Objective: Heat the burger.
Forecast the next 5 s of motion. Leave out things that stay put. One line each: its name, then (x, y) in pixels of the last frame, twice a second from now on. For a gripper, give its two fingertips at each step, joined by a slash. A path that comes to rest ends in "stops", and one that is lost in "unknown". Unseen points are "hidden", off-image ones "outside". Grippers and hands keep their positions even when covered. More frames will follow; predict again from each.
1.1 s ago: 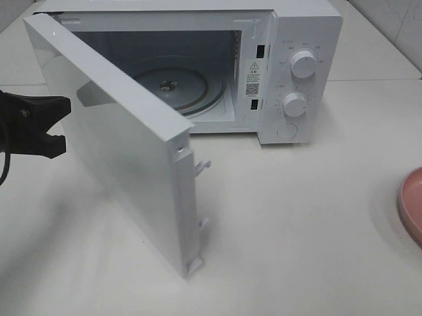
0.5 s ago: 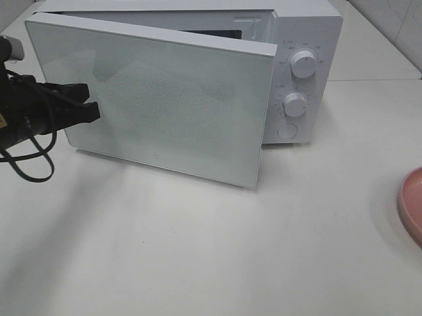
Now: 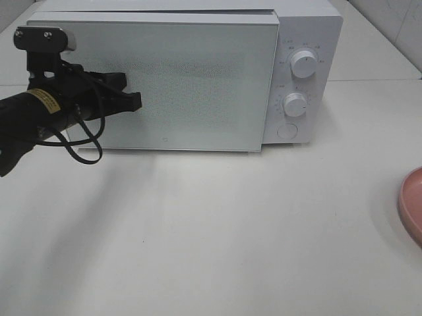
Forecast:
black robot gripper: (140, 101)/(125, 81) (171, 115)/(155, 92) (191, 104)/(173, 82) (193, 74)/(177, 64) (157, 82)/(141, 90) (142, 147)/(134, 109) (88, 132)/(76, 89) outside outside outside outside

